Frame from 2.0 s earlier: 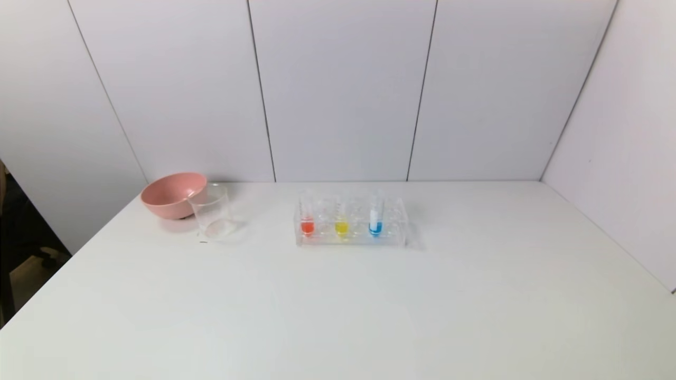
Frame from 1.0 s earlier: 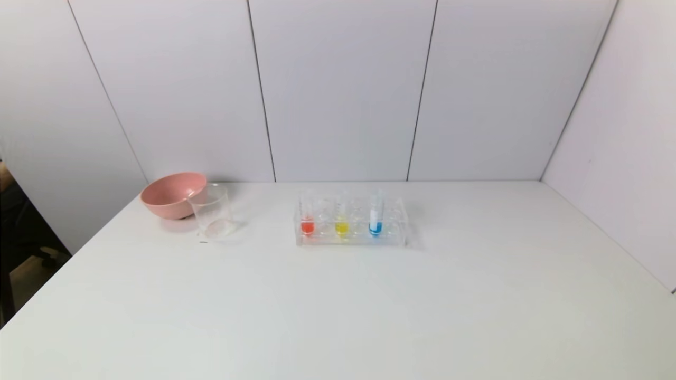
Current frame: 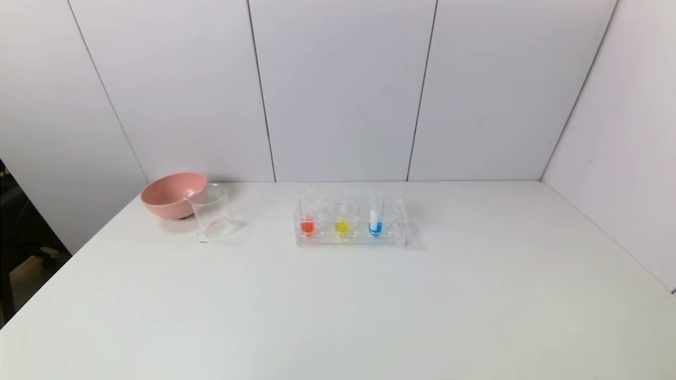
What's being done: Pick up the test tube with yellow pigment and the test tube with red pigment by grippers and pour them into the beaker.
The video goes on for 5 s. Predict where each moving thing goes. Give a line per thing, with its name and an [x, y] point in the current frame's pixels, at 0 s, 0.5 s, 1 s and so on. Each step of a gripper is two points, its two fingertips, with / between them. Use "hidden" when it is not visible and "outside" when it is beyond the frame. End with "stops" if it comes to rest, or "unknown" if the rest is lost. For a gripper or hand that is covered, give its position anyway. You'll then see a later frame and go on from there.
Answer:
robot's left gripper: outside outside/[9, 254] [94, 179]/[154, 180] [198, 162]/[252, 163] [247, 168]/[297, 170] [269, 181]/[315, 184] [274, 189]/[319, 191] [278, 192]/[322, 195] [281, 193]/[323, 197] [297, 193]/[310, 194] [298, 192]/[308, 193]

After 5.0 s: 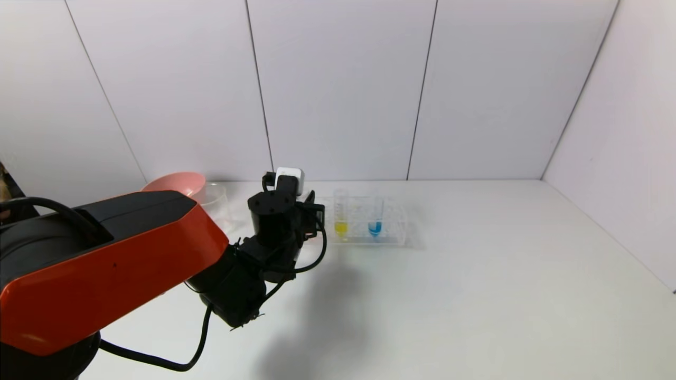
test tube with red pigment: [306, 213] hidden hidden hidden hidden [187, 131] [164, 143] [139, 156] [138, 165] [143, 173] [148, 179]
robot's left gripper: [298, 192]/[308, 193] [297, 187]/[307, 188] [297, 169]/[308, 171] [295, 148]/[307, 150] [245, 122]/[258, 123] [182, 105]/[196, 106] [133, 113]/[147, 113] [125, 135]/[137, 135] [133, 150]/[145, 150] [139, 157]/[151, 158] [143, 158]/[154, 159]

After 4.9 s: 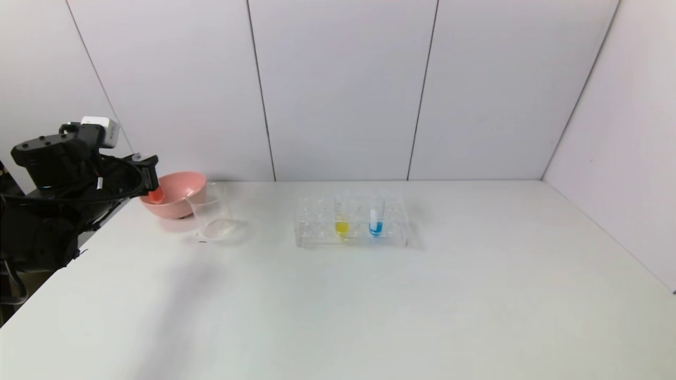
test tube with red pigment: [147, 179] [156, 179] [162, 182] [164, 185] [163, 186] [158, 187] [154, 187] [155, 186] [158, 186] stops
robot's left gripper: [141, 159]/[153, 159] [155, 155]/[164, 158] [159, 161]/[166, 166] [167, 162]/[172, 168] [170, 166]/[174, 173] [169, 170]/[172, 178] [168, 170]/[170, 178] [168, 173]/[170, 182] [178, 173]/[178, 182] [182, 175]/[182, 184] [183, 177]/[182, 186]

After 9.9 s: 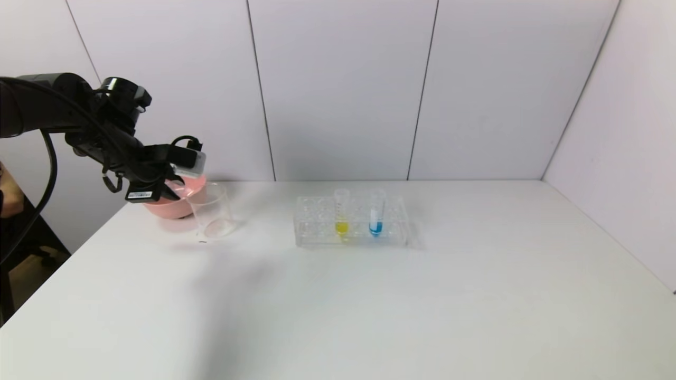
robot's left gripper: [179, 185]/[177, 195] [184, 186]/[181, 195] [185, 187]/[183, 196] [187, 186]/[186, 195] [188, 186]/[186, 195] [187, 185]/[185, 195] [187, 184]/[185, 194] [186, 184]/[184, 193] [187, 184]/[185, 193] [186, 184]/[183, 193] [192, 179]/[191, 189]

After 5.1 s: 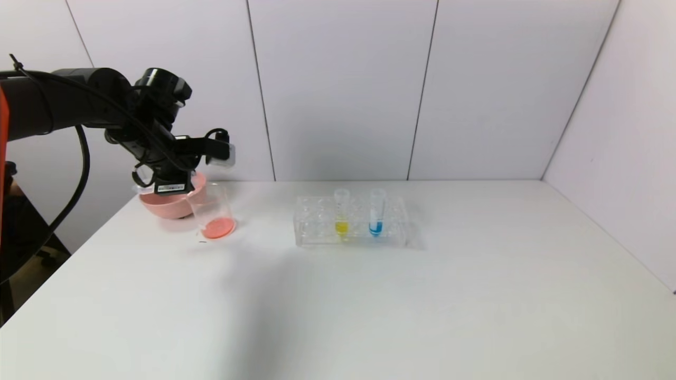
test tube with red pigment: [164, 180] [172, 161] [163, 127] [156, 134] [162, 157] [168, 174] [174, 182] [177, 189] stops
robot's left gripper: [192, 176]/[191, 186] [193, 151]/[199, 159] [171, 108]/[181, 113] [149, 106]/[161, 108] [155, 138]/[165, 137] [162, 157]/[172, 157] [155, 162]/[182, 161] [141, 150]/[185, 148] [150, 129]/[196, 125] [189, 117]/[237, 114] [235, 138]/[286, 138]

